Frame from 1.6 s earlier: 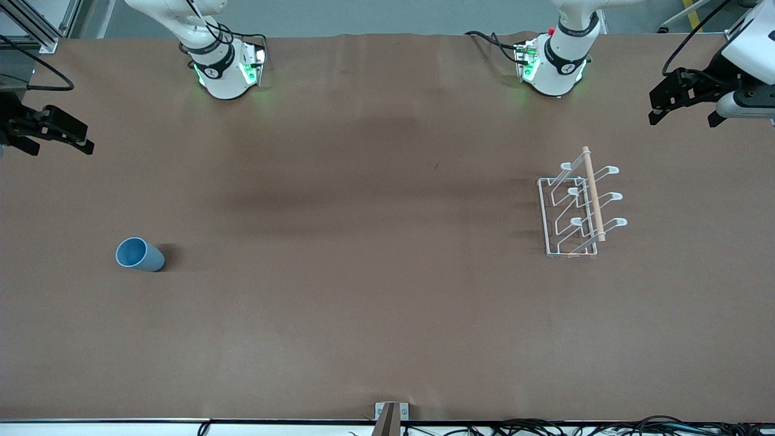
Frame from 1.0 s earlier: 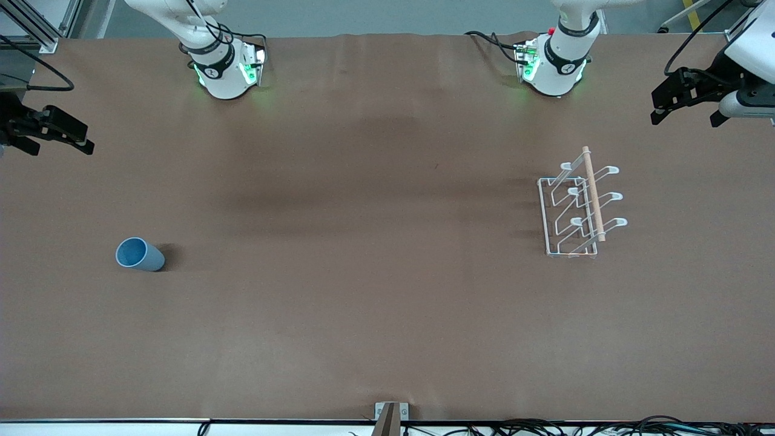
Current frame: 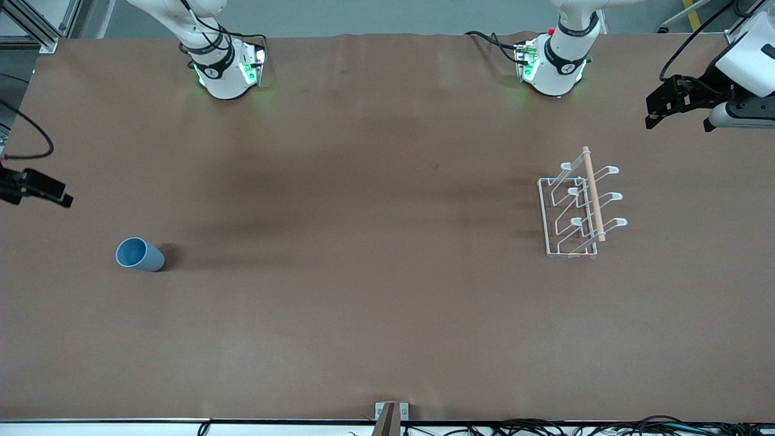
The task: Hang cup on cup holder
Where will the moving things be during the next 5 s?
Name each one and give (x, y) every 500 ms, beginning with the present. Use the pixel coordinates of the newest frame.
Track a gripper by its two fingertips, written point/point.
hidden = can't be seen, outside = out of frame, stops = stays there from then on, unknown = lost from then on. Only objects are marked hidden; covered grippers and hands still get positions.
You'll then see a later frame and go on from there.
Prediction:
blue cup: (139, 254) (140, 254) (141, 254) (142, 254) (142, 254) (149, 250) (183, 230) (217, 210) (257, 177) (290, 163) (308, 149)
robot's left gripper: (649, 125)/(703, 127) (650, 125)/(704, 127) (650, 125)/(704, 127) (660, 132)/(713, 132) (659, 132)/(712, 133) (656, 132)/(708, 134) (650, 142)/(700, 143) (632, 142)/(682, 146) (579, 126)/(630, 138) (450, 69)/(491, 96) (381, 61)/(414, 96)
robot's right gripper: (21, 199)/(68, 202) (42, 237)/(81, 242) (65, 249)/(99, 252) (88, 251)/(120, 254) (104, 249)/(129, 252) (127, 256)/(129, 256) (138, 249)/(139, 249) (202, 214)/(203, 214) (248, 182)/(248, 181) (282, 170)/(282, 169) (304, 157)/(304, 156)

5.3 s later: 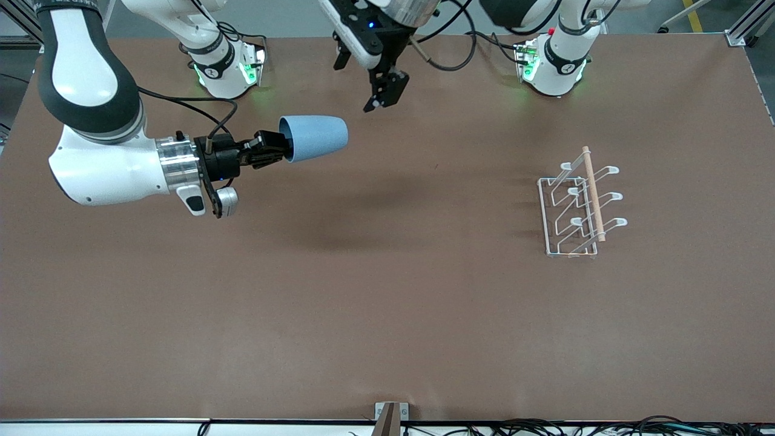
blue cup: (314, 137) (314, 125) (315, 120) (328, 124) (346, 132) (411, 141) (527, 151) (566, 169) (586, 186) (587, 196) (582, 205)
robot's left gripper: (340, 70)/(368, 109) (323, 95)/(347, 134) (314, 96)/(337, 135) (314, 113)/(333, 149) (328, 122)/(343, 150) (419, 136)/(435, 160) (542, 135)/(559, 159) (580, 157)/(590, 180) (601, 175)/(611, 199) (600, 181)/(609, 205) (598, 192)/(606, 217)
robot's right gripper: (307, 143)/(307, 143) (308, 130)/(308, 130) (313, 126)/(314, 125) (313, 128)/(314, 127) (312, 129)/(316, 124) (257, 168)/(275, 158) (181, 186)/(210, 180) (83, 186)/(128, 178) (62, 175)/(110, 168) (49, 154)/(98, 149) (62, 155)/(110, 150)

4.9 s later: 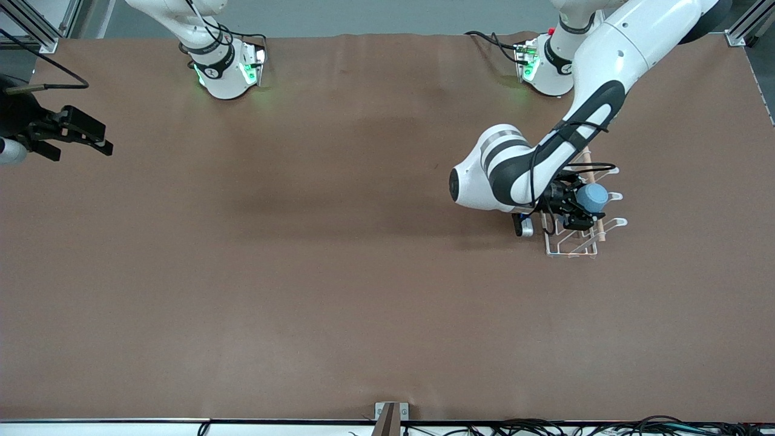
blue cup: (584, 203) (574, 215) (566, 225) hidden (566, 225) stops
robot's left gripper: (598, 190)/(606, 215) (592, 199)/(605, 225) (577, 202)/(605, 223) (560, 215)/(603, 228) (594, 208)/(651, 213) (622, 167)/(682, 167) (643, 131)/(699, 127) (653, 111)/(707, 110) (647, 110)/(700, 110) (646, 112)/(699, 112) (649, 119)/(703, 119)
robot's right gripper: (61, 155)/(109, 151) (69, 154)/(117, 148) (78, 153)/(126, 147) (75, 153)/(123, 149) (73, 152)/(121, 148) (72, 151)/(120, 147) (71, 151)/(119, 147) (71, 151)/(118, 147) (71, 151)/(118, 147) (69, 151)/(117, 148) (59, 149)/(108, 146)

